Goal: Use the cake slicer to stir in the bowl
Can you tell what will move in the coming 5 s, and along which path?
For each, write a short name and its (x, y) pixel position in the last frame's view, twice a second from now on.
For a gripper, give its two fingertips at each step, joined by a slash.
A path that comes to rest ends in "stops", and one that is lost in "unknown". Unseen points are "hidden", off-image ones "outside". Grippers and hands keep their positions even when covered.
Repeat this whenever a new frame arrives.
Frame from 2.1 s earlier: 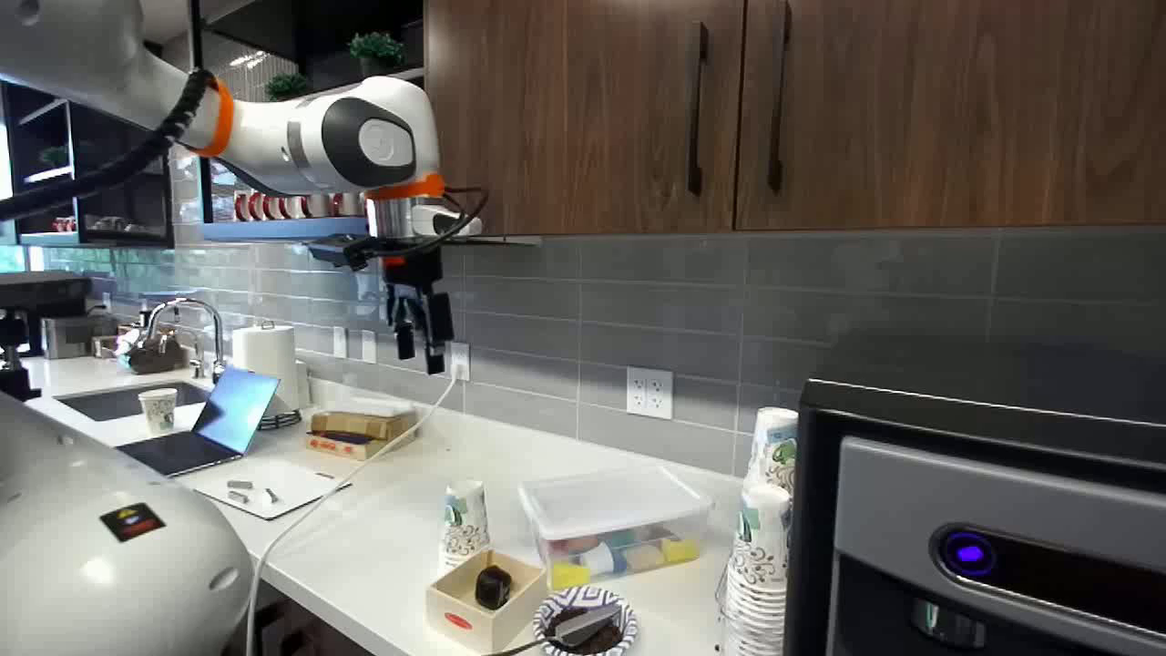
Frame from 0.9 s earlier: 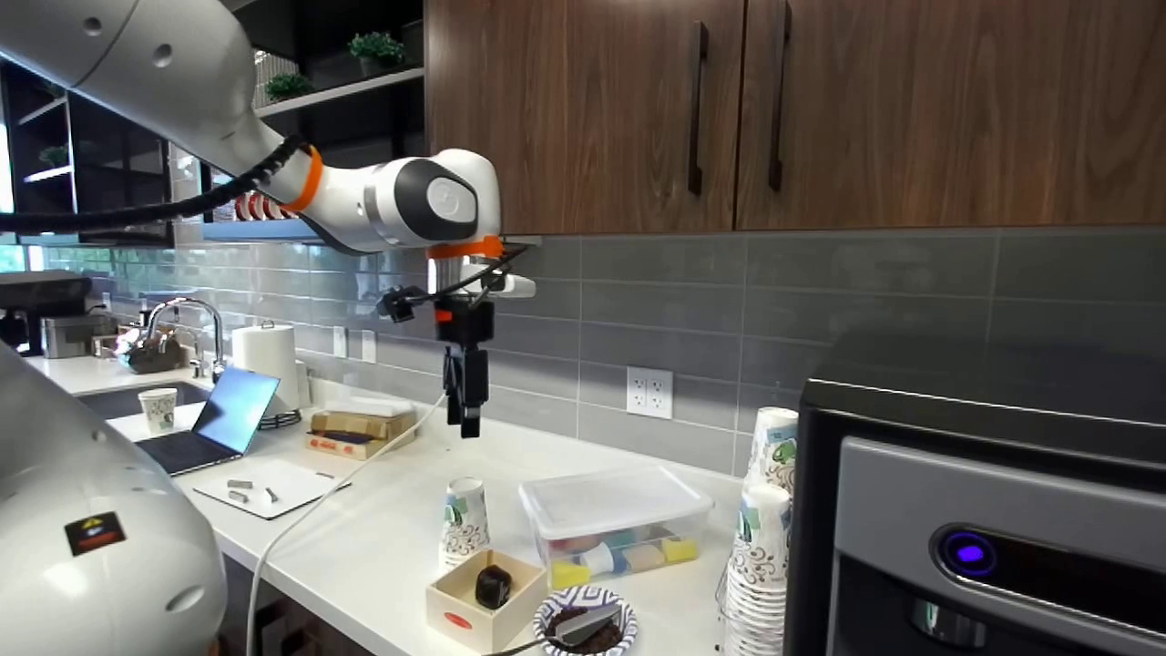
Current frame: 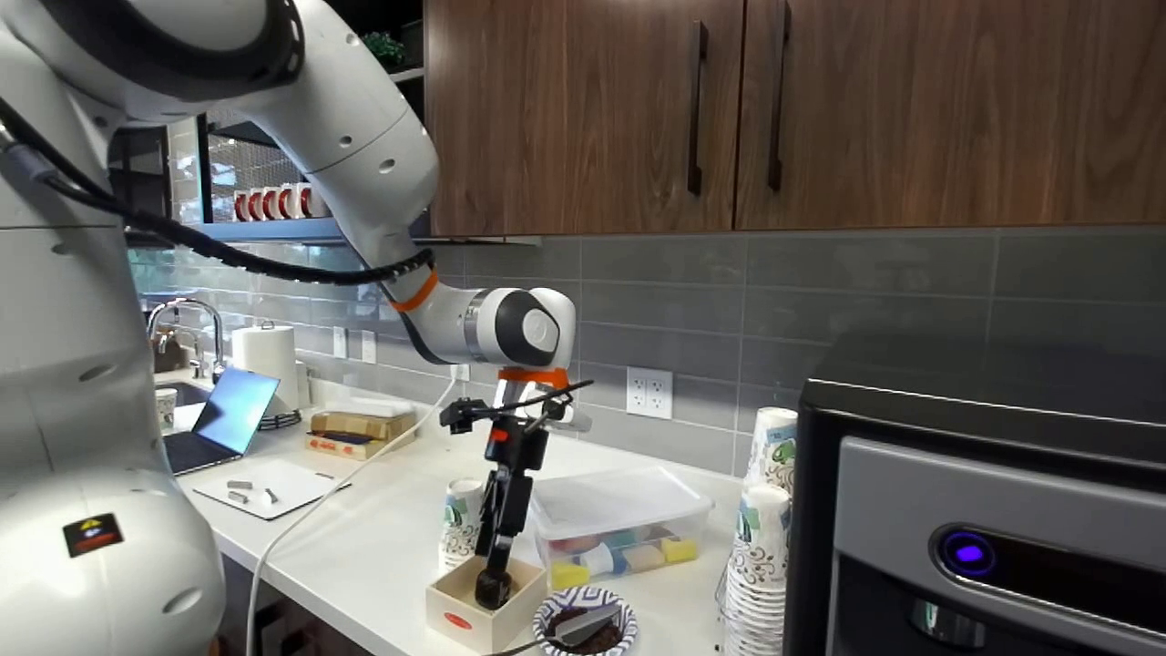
black cake slicer: (556, 638) (556, 638) (556, 638) (556, 638) (556, 638) (559, 638) (567, 639) (571, 635) (566, 621) (550, 575) (539, 556)
gripper: (497, 567)/(483, 554) (518, 615)/(501, 598) (517, 644)/(497, 628) outside/(498, 648) outside outside outside outside outside (494, 598)/(493, 598) (482, 560)/(482, 558)

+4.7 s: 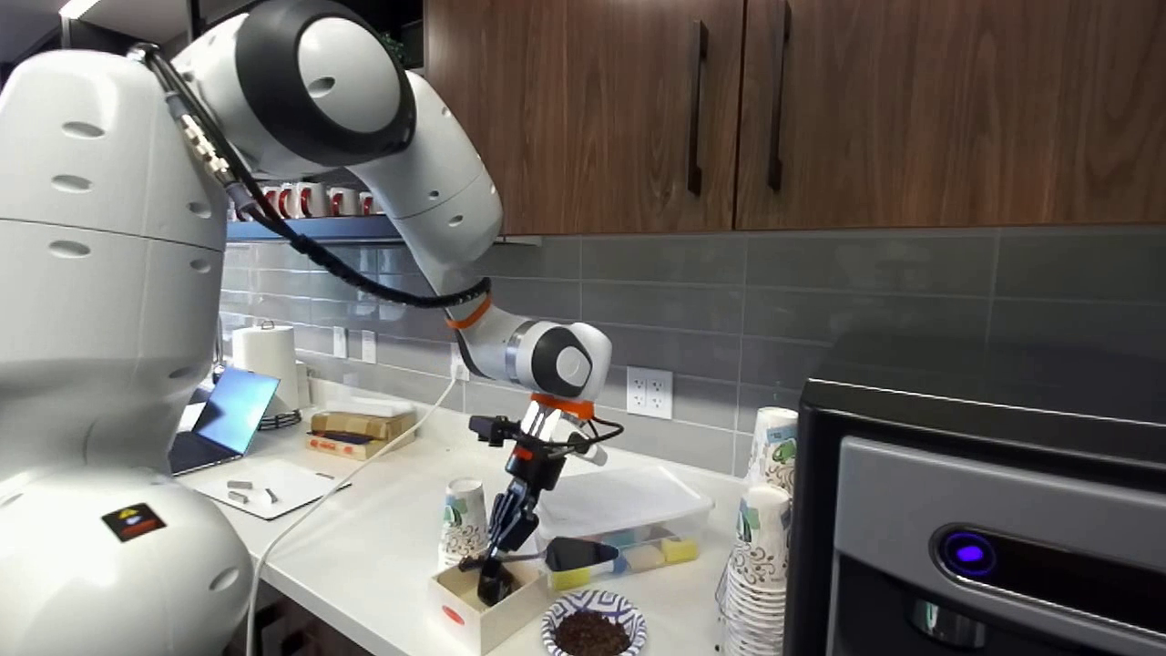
black cake slicer: (543, 556) (538, 556) (541, 561) (545, 567) (548, 575) (537, 584) (543, 593) (563, 598) (562, 590) (545, 582) (532, 584)
gripper: (487, 575)/(487, 575) (478, 558)/(478, 557) (480, 555)/(480, 554) (491, 552)/(491, 551) (492, 559)/(493, 557) (488, 563)/(489, 562) (499, 569)/(499, 568) (523, 586)/(524, 584) (517, 575)/(518, 574) (493, 558)/(494, 557) (487, 558)/(488, 557)

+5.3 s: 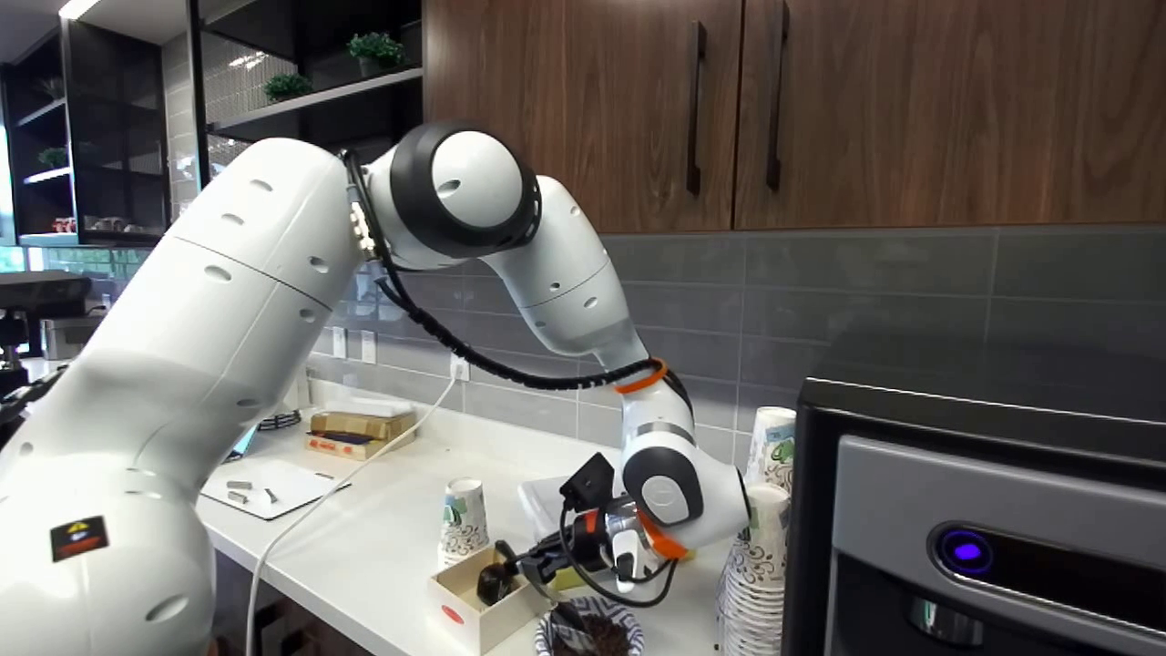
black cake slicer: (545, 594) (564, 593) (550, 581) (548, 570) (550, 571) (556, 578) (561, 585) (551, 581) (540, 577) (537, 584) (549, 587)
gripper: (504, 570)/(505, 569) (518, 578)/(519, 577) (505, 558)/(506, 557) (500, 537)/(501, 536) (505, 536)/(506, 535) (509, 548)/(509, 546) (519, 557)/(520, 556) (511, 543)/(511, 542) (486, 528)/(487, 526) (480, 540)/(481, 538) (504, 554)/(505, 552)

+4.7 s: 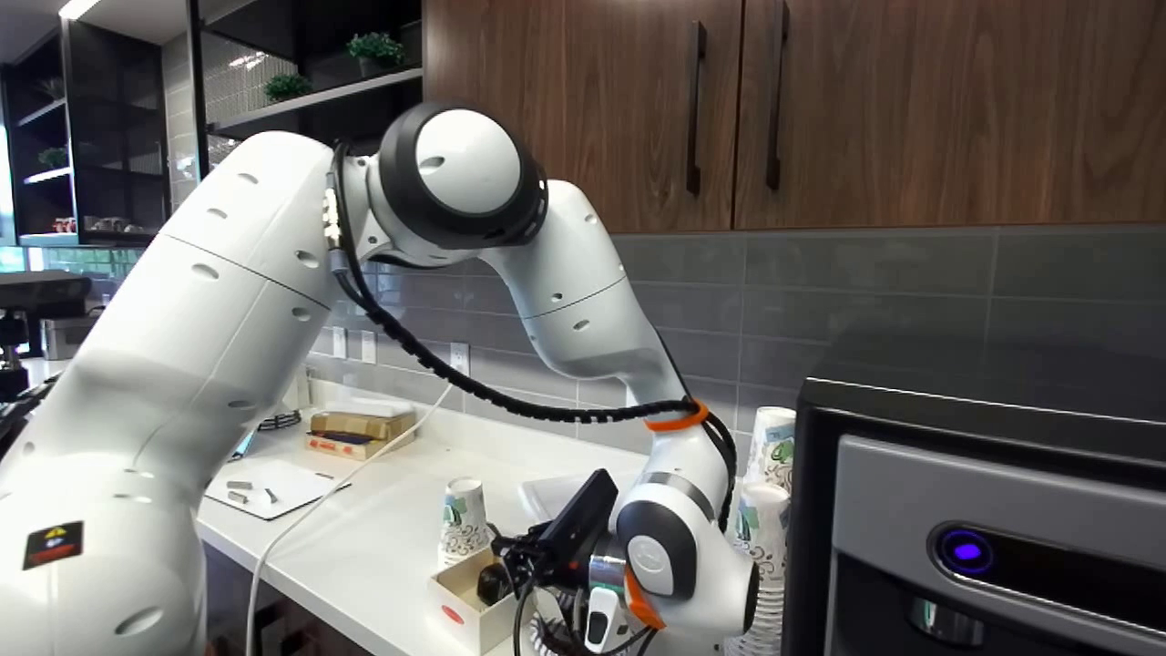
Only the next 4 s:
black cake slicer: (545, 587) (553, 587) (548, 581) (529, 581) (523, 578) (538, 582) (551, 594) (557, 607) (541, 618)
gripper: (490, 547)/(491, 546) (511, 555)/(512, 554) (505, 547)/(506, 546) (479, 539)/(480, 537) (473, 538)/(475, 536) (487, 543)/(488, 541) (514, 563)/(516, 562) (517, 577)/(519, 575) (498, 594)/(523, 573)

